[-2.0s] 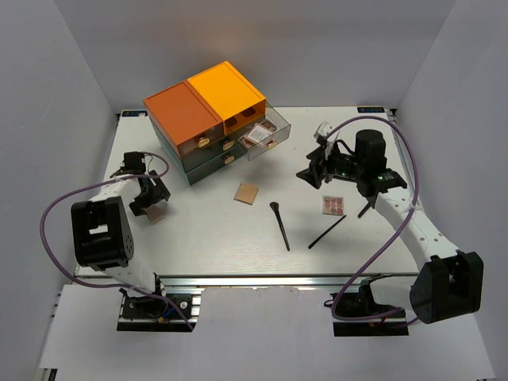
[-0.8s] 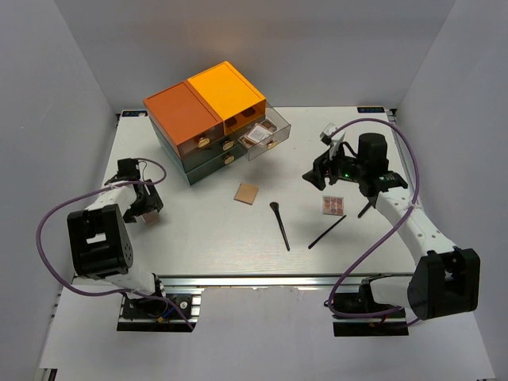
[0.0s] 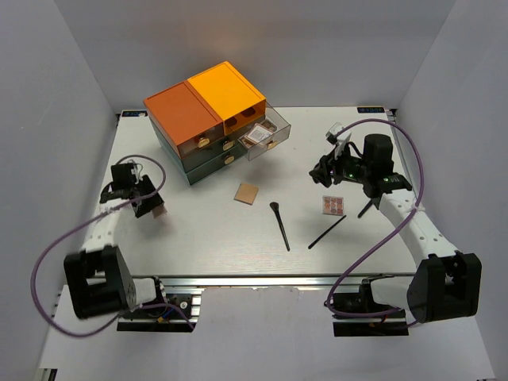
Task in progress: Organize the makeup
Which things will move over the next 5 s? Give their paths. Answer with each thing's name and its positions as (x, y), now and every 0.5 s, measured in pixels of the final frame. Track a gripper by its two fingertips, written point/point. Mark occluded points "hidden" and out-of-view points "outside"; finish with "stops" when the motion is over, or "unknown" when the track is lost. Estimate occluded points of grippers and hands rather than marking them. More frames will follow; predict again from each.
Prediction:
pink rectangular makeup palette: (157, 207) (174, 115) (268, 101) (252, 133) stops
clear square eyeshadow palette: (333, 206) (333, 206) (333, 206) (333, 206) (333, 206) (333, 206) (330, 199) (307, 155) (266, 104) (268, 127) (269, 128)
robot's left gripper: (151, 208)/(162, 202) (175, 129)/(186, 126) (254, 109)/(267, 112) (241, 115)/(264, 121) (212, 130)/(233, 129) (192, 181)/(215, 171) (196, 192)/(217, 181) (209, 208)/(230, 203) (214, 205)/(236, 201) (221, 199)/(243, 198) (233, 193)/(255, 197)
robot's right gripper: (310, 172)/(319, 161) (323, 166)/(323, 166) (332, 170)/(334, 169) (322, 193)/(338, 181) (328, 201)/(348, 194) (322, 206)/(345, 204) (323, 207)/(343, 207) (307, 158)/(324, 147) (251, 111)/(267, 100) (254, 127)/(271, 115) (295, 130)/(315, 116)

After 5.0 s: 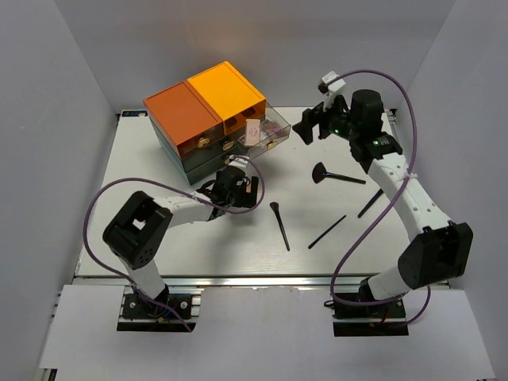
pink rectangular makeup palette: (252, 132) (254, 129) (254, 129) hidden hidden (253, 131) (243, 126) hidden hidden hidden hidden
tan square compact: (246, 194) (249, 191) hidden (263, 108) (266, 121) (268, 124) (253, 116) hidden hidden hidden hidden
small clear drawer with gold handle: (263, 132) (264, 128) (264, 128) (264, 128) (264, 128) (264, 128) (249, 120) (240, 110) stops
robot's left gripper: (232, 193)/(254, 198) (236, 193)/(257, 199) (232, 200)/(250, 204) (249, 115)/(271, 117) (249, 120)/(269, 123) (246, 99)/(264, 100) (187, 140)/(196, 137) (177, 170)/(193, 161) (175, 183)/(190, 171) (173, 187)/(187, 175) (174, 190)/(187, 176)
robot's right gripper: (292, 127)/(312, 112) (301, 146)/(320, 133) (302, 151)/(321, 138) (315, 158)/(315, 158) (308, 162)/(314, 156) (287, 159)/(288, 156) (264, 138)/(264, 138) (249, 122)/(250, 120) (242, 157)/(251, 144) (226, 151)/(241, 147) (222, 143)/(235, 141)

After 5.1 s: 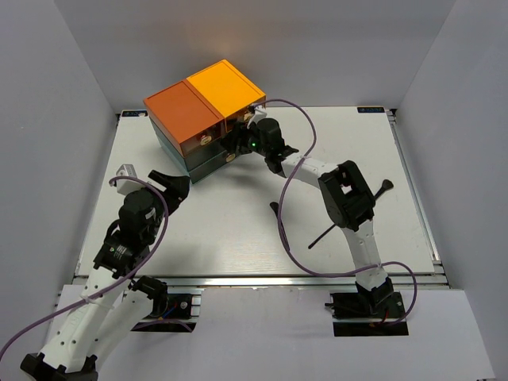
wide clear drawer with gold handle: (220, 137) (220, 137) (238, 154) stops
black small-headed makeup brush: (280, 225) (280, 225) (280, 225) (280, 225) (280, 225) (281, 225) (282, 225) (282, 220) (266, 174) hidden hidden
robot's left gripper: (174, 190)/(187, 177) (174, 190)/(188, 177) (192, 182)/(206, 171) (237, 170)/(245, 168) (275, 202)/(295, 202) (274, 219)/(293, 219) (277, 220)/(284, 220) (281, 217)/(283, 218) (281, 167)/(283, 168) (238, 129)/(240, 130) (225, 128)/(239, 139)
robot's right gripper: (222, 142)/(234, 141) (224, 145)/(231, 144) (244, 169)/(253, 167) (262, 174)/(277, 161) (349, 153)/(352, 152) (340, 175)/(348, 172) (340, 174)/(347, 172) (337, 179)/(347, 174) (338, 184)/(348, 176) (323, 230)/(325, 206) (332, 241)/(323, 217)

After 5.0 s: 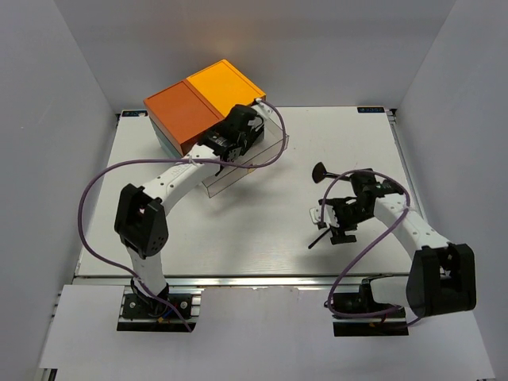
thin black makeup brush: (327, 232) (327, 232) (328, 233) (323, 229) (282, 181) (247, 165) (240, 168) (239, 174) stops
robot's left gripper: (226, 129)/(240, 139) (219, 123)/(240, 127) (203, 156)/(224, 153) (208, 164)/(228, 161) (203, 168)/(221, 164) (190, 171)/(207, 165) (189, 174)/(206, 169) (203, 177)/(220, 172) (216, 177)/(233, 173) stops
robot's right gripper: (331, 240)/(323, 216) (330, 237)/(320, 223) (330, 235)/(329, 232) (327, 232)/(327, 232) (286, 176)/(286, 176) (236, 150)/(236, 150) (236, 158)/(232, 146) (271, 138)/(274, 123) (335, 160)/(348, 144) (338, 178)/(346, 165) (342, 180)/(344, 176)

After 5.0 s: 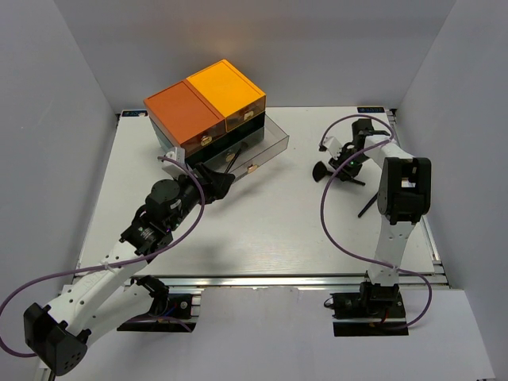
black fan-shaped makeup brush: (337, 175) (330, 165) (260, 131) (235, 158) (237, 164) stops
black round-headed powder brush: (375, 198) (375, 198) (375, 198) (375, 198) (375, 198) (375, 198) (375, 196) (363, 190) (281, 145) hidden hidden
robot's left gripper: (216, 178)/(233, 175) (214, 179)/(231, 175) (209, 183)/(225, 179) (203, 186)/(219, 181) (206, 188)/(222, 183) (214, 188)/(230, 184) (217, 188)/(233, 184) (215, 188)/(232, 184) (204, 178)/(225, 173) (201, 188)/(220, 182) (220, 186)/(230, 184)
robot's right gripper: (342, 180)/(344, 177) (337, 173)/(338, 171) (260, 133)/(260, 130) (241, 154)/(239, 143) (293, 137)/(293, 126) (371, 207)/(367, 189) (373, 203)/(368, 187) (364, 193)/(363, 190) (281, 140)/(281, 137) (240, 156)/(240, 154) (242, 157)/(240, 141)

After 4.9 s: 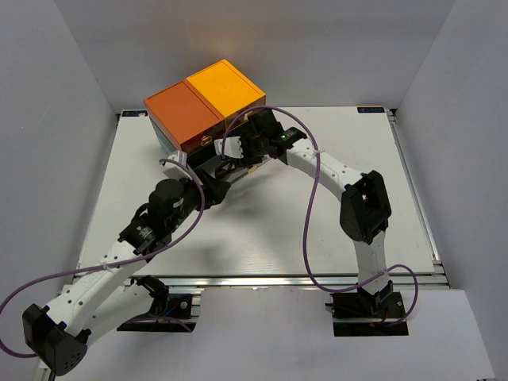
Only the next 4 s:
wide clear drawer with gold handle: (239, 155) (239, 155) (239, 155) (238, 154) (230, 147) (221, 139) stops
robot's left gripper: (214, 187)/(229, 183) (234, 186)/(234, 186) (259, 171)/(261, 171) (259, 175)/(269, 180) (239, 160)/(258, 171) (220, 154)/(241, 162) (217, 151)/(238, 159) (213, 156)/(236, 164) (218, 151)/(244, 157)
robot's right gripper: (243, 158)/(240, 142) (253, 136)/(253, 133) (311, 145)/(321, 137) (324, 157)/(333, 149) (328, 157)/(328, 157) (327, 158)/(328, 157) (327, 162)/(327, 162) (322, 171)/(331, 163) (326, 164)/(345, 154)

